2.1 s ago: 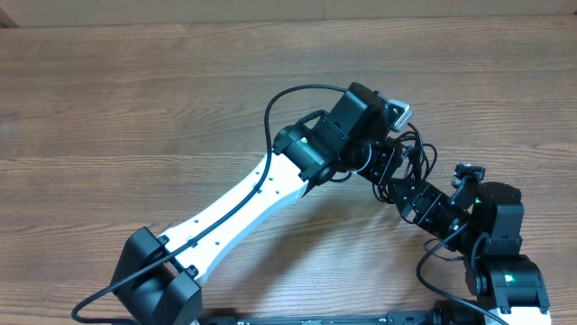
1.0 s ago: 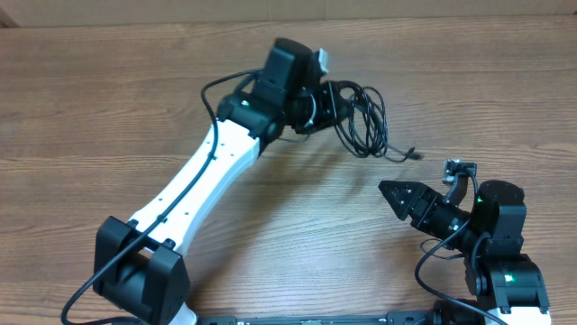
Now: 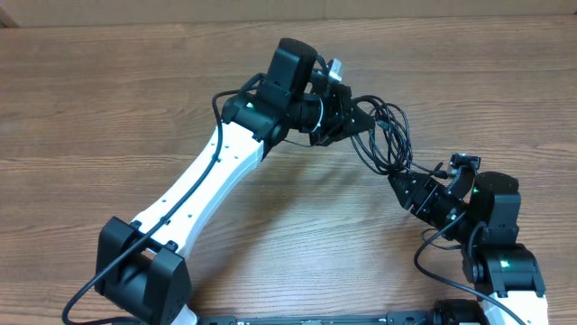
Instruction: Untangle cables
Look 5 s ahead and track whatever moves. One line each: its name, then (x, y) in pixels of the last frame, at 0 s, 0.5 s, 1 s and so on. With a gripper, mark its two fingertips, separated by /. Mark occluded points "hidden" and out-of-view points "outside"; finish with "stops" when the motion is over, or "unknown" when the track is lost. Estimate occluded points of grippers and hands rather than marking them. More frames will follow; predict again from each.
tangled black cables: (385, 137) (382, 142) (384, 147) (391, 152) (397, 157) (393, 162) (390, 157) (387, 153) (387, 148) (393, 142) (399, 136)
robot's left gripper: (373, 124)/(374, 124) (368, 130)/(368, 130) (370, 138)/(371, 138) (387, 154)/(387, 154) (394, 162)/(394, 162) (389, 156)/(389, 156) (377, 144)/(377, 144) (377, 144)/(377, 143) (387, 133)/(387, 133) (399, 123)/(399, 123) (408, 128)/(408, 128)
robot's right gripper: (392, 176)/(404, 186) (395, 176)/(407, 185) (403, 173)/(416, 183) (414, 170)/(426, 182) (413, 171)/(426, 184) (411, 181)/(421, 191) (407, 185)/(410, 188) (402, 184)/(408, 189) (397, 166)/(400, 172) (404, 160)/(405, 166) (414, 155)/(414, 162)

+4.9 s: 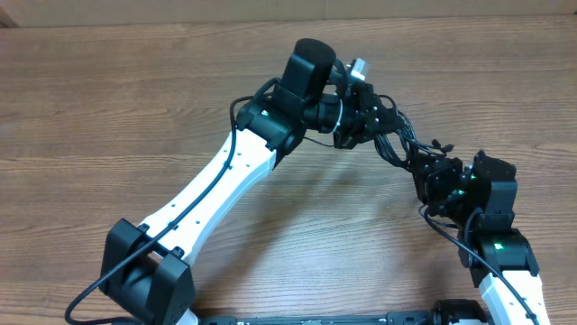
tangled black cables: (398, 137) (402, 133) (408, 130) (408, 128) (408, 126) (405, 127) (398, 132) (386, 134) (371, 135) (360, 137) (355, 140)
robot's left gripper: (403, 126)/(404, 125) (410, 126)/(410, 126) (414, 121)/(414, 121) (423, 129)/(423, 129) (420, 124)/(420, 124) (422, 122)/(423, 122) (419, 119)/(420, 119) (388, 110)/(388, 109) (372, 101)/(372, 101) (370, 98)/(370, 98) (368, 96)/(368, 96)
robot's right gripper: (413, 157)/(413, 164) (419, 150)/(418, 157) (425, 147)/(420, 155) (434, 138)/(429, 145) (432, 127)/(425, 136) (421, 133)/(421, 133) (416, 134)/(416, 134) (399, 141)/(399, 141) (390, 161)/(390, 161) (382, 167)/(382, 167) (373, 176)/(373, 176)

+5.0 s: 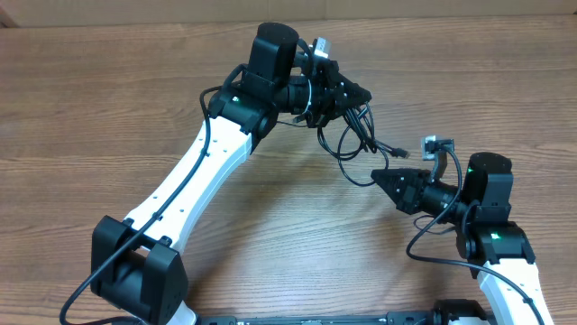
tangled black cables: (355, 140) (354, 138) (353, 136) (352, 134) (355, 131) (353, 140) (364, 154) (359, 170) (366, 181) (370, 182) (368, 176)
robot's left gripper: (368, 96)/(368, 96) (367, 96)/(368, 96) (379, 102)/(379, 101) (373, 91)/(373, 91) (378, 97)/(379, 97) (372, 123)/(372, 123) (374, 156)/(374, 157) (366, 175)/(366, 175) (375, 189)/(375, 189) (372, 191)/(372, 191) (354, 164)/(354, 164)
robot's right gripper: (373, 176)/(373, 176) (369, 181)/(369, 181) (365, 181)/(365, 181) (364, 186)/(364, 186) (361, 194)/(373, 190) (358, 193)/(380, 188) (367, 181)/(392, 187) (370, 178)/(396, 187) (370, 170)/(396, 178) (375, 176)/(403, 190) (376, 174)/(404, 188)

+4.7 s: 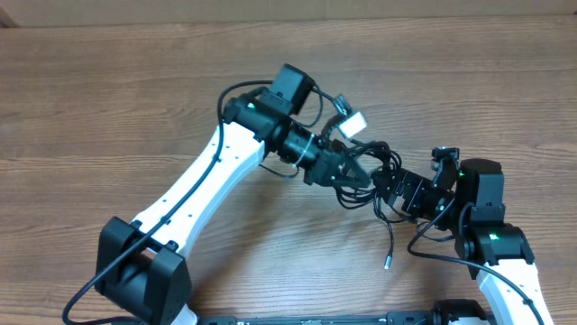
tangled black cables: (371, 180) (366, 173) (360, 166) (349, 164) (337, 161) (320, 159) (334, 167) (342, 171) (346, 174) (336, 192) (350, 207)
robot's left gripper: (368, 181)/(368, 181) (350, 159)/(350, 159) (348, 156)/(348, 157) (346, 156)/(346, 156) (317, 138)/(317, 138) (325, 140)/(325, 140) (334, 157)/(334, 157) (345, 169)/(345, 169) (350, 164)/(350, 164) (338, 183)/(338, 183) (350, 203)/(350, 203)
robot's right gripper: (377, 175)/(405, 190) (375, 173)/(403, 187) (374, 172)/(392, 178) (374, 174)/(377, 175) (365, 177)/(369, 177) (361, 180)/(372, 178) (363, 178)/(387, 181) (363, 178)/(386, 182) (359, 190)/(377, 190) (361, 188)/(382, 187) (373, 179)/(395, 180)

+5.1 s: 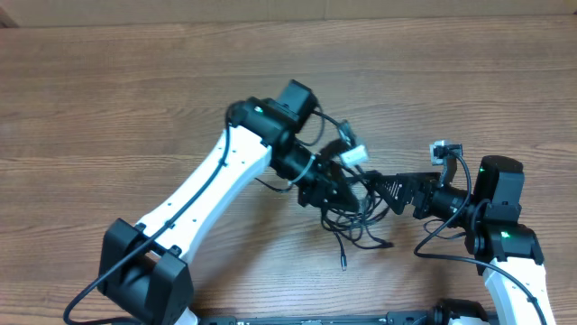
tangled black cables: (354, 209) (362, 206) (368, 202) (373, 197) (379, 191) (379, 204) (372, 208) (360, 205) (355, 207) (353, 211) (343, 212)
robot's left gripper: (359, 209)/(359, 209) (366, 213)/(366, 213) (379, 234)/(379, 234) (385, 245)/(385, 245) (384, 243)/(384, 243) (376, 245)/(376, 245) (365, 227)/(365, 227) (349, 203)/(349, 203) (345, 200)/(346, 200) (345, 200)/(345, 200) (334, 188)/(334, 188)
robot's right gripper: (373, 180)/(394, 179) (373, 177)/(395, 170) (378, 163)/(404, 156) (376, 166)/(400, 157) (389, 150)/(417, 156) (403, 157)/(431, 174) (418, 168)/(444, 187) (428, 184)/(461, 210) (435, 189)/(470, 216) (438, 197)/(475, 225) (446, 201)/(481, 234)

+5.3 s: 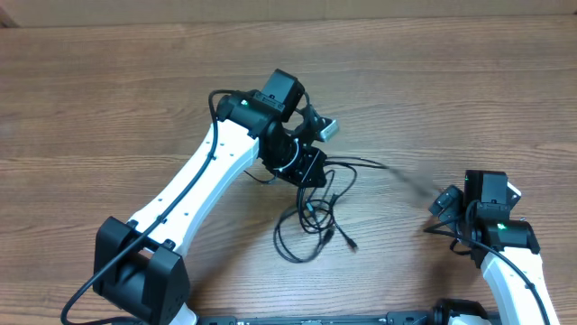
tangled black cables: (316, 208) (322, 204) (336, 201) (342, 204) (350, 214) (343, 212) (337, 209) (340, 206) (348, 203) (354, 204) (356, 203)
robot's left gripper: (323, 183)/(323, 183) (329, 184)/(329, 184) (351, 183)/(351, 183) (363, 188)/(363, 188) (374, 203)/(374, 203) (369, 199)/(369, 199) (357, 191)/(357, 191) (360, 183)/(360, 183) (373, 184)/(373, 185) (379, 190)/(379, 190) (380, 190)/(380, 190)
robot's right gripper: (448, 202)/(482, 235) (409, 190)/(443, 212) (377, 194)/(407, 198) (373, 185)/(399, 182) (396, 174)/(428, 190) (414, 192)/(448, 218) (382, 186)/(411, 198) (372, 188)/(396, 193) (369, 183)/(389, 183) (379, 174)/(403, 185) (381, 172)/(405, 185)

